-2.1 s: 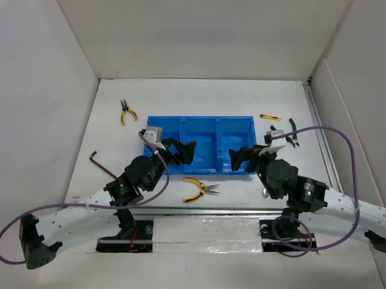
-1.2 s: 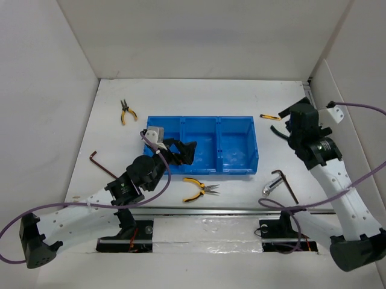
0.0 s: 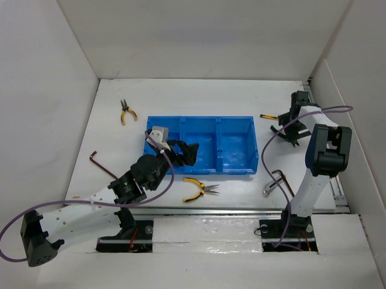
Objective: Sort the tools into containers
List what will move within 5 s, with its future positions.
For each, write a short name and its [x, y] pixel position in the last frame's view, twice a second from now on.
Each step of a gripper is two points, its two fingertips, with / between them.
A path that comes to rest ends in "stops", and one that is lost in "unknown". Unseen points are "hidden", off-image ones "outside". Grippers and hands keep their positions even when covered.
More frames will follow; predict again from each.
green-handled cutting pliers: [286, 133] [286, 133] [286, 133] [284, 130] [294, 111] [262, 101] [230, 127] [233, 140] [234, 141] stops
yellow utility knife: [271, 117] [271, 117] [271, 117] [243, 114] stops
robot's left gripper: [176, 140]/[198, 143] [177, 140]/[199, 144] [177, 140]/[198, 144] [176, 140]/[198, 143] [176, 140]/[198, 144] [176, 139]/[197, 143] [171, 137]/[193, 139] stops
robot's right gripper: [282, 126]/[288, 140] [282, 129]/[287, 142] [284, 135]/[286, 141] [285, 138]/[286, 139] [298, 120]/[299, 121] [266, 104]/[268, 105] [237, 128]/[239, 128] [238, 142]/[239, 141] [241, 142]/[242, 142] [241, 143]/[243, 143] [245, 140]/[247, 140]

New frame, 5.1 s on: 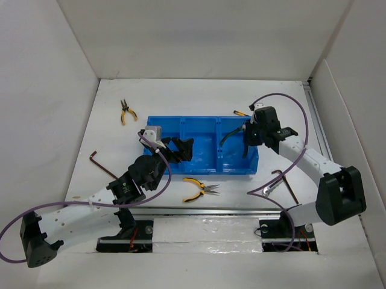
green-handled cutting pliers: [236, 139] [237, 152] stops
robot's right gripper: [245, 140]/[247, 140] [245, 139]/[249, 139] [260, 113]/[266, 114] [261, 78]/[275, 79] [256, 78]/[268, 77] [255, 98]/[265, 94] [250, 109]/[259, 104] [245, 113]/[253, 107] [246, 117]/[253, 113] [246, 118]/[253, 114] [250, 116]/[251, 115]

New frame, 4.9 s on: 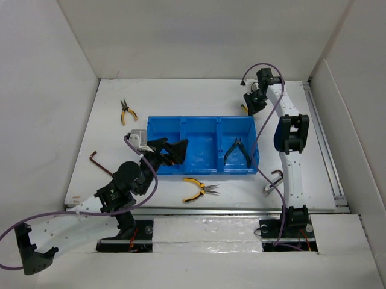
yellow utility knife: [247, 111] [250, 111] [261, 107] [265, 93] [223, 122] [209, 138] [204, 143] [200, 144] [197, 154] [197, 154] hidden
robot's left gripper: [166, 137]/[187, 139] [165, 138]/[185, 139] [164, 138]/[184, 139] [162, 138]/[182, 138] [155, 138]/[176, 135] [152, 139]/[173, 135] [151, 138]/[171, 134] [152, 138]/[172, 135] [151, 138]/[172, 135] [154, 139]/[175, 136] [180, 140]/[203, 144]
robot's right gripper: [250, 116]/[251, 115] [252, 116]/[253, 115] [262, 111]/[263, 110] [265, 98]/[266, 98] [223, 129]/[224, 128] [209, 144]/[209, 144] [204, 148]/[205, 148] [201, 146]/[202, 146] [199, 146]/[203, 146] [219, 136]/[223, 136] [235, 160]/[239, 159]

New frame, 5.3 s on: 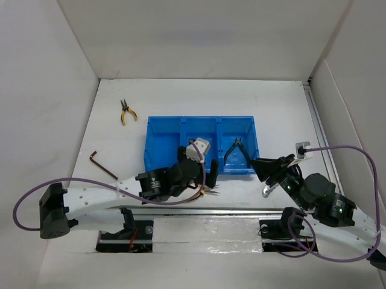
robot's left gripper: [197, 162]/[218, 171] [204, 199]/[220, 215] [196, 192]/[213, 207] [192, 194]/[208, 208] [201, 199]/[207, 205] [209, 204]/[210, 205] [213, 218]/[214, 219] [240, 196]/[242, 197] [249, 155]/[251, 155] [252, 147]/[254, 148] [246, 146]/[248, 146]
robot's right gripper: [250, 159]/[255, 158] [253, 162]/[258, 160] [255, 163]/[259, 161] [254, 165]/[258, 163] [255, 165]/[259, 163] [258, 165]/[262, 163] [259, 165]/[263, 163] [265, 164]/[268, 162] stops

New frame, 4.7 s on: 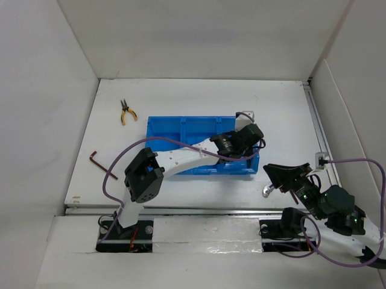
small yellow pliers: [127, 113] [127, 113] [127, 113] [127, 113] [127, 113] [127, 113] [127, 113] [127, 113] [126, 112] [124, 113] [123, 103]
robot's left gripper: [248, 148]/[250, 148] [245, 145]/[247, 145] [244, 150]/[246, 150] [243, 146]/[251, 146] [236, 125]/[254, 126] [135, 71]/[149, 63] [117, 104]/[128, 98] [115, 125]/[125, 120] [117, 121]/[127, 117] [121, 116]/[122, 116] [118, 116]/[120, 115]

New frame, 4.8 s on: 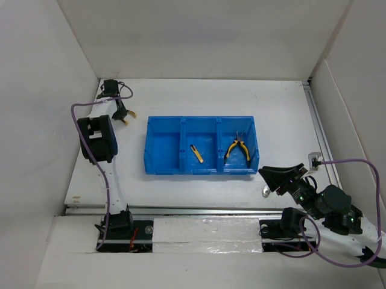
small yellow pliers: [125, 114] [120, 87] [184, 73] [229, 123] [233, 145] [239, 150] [238, 147] [237, 151] stops
robot's left gripper: [121, 118]/[122, 118] [116, 92]/[117, 91] [178, 76]/[180, 75] [223, 126]/[225, 126] [229, 148]/[231, 148] [236, 152]/[238, 152] [233, 148]/[235, 148] [233, 146]/[240, 147] [222, 125]/[235, 127] [105, 132]/[117, 119] [108, 149]/[116, 138]
robot's right gripper: [258, 169]/[261, 167] [259, 169]/[261, 167] [261, 166]/[264, 165] [265, 164]/[269, 164] stops

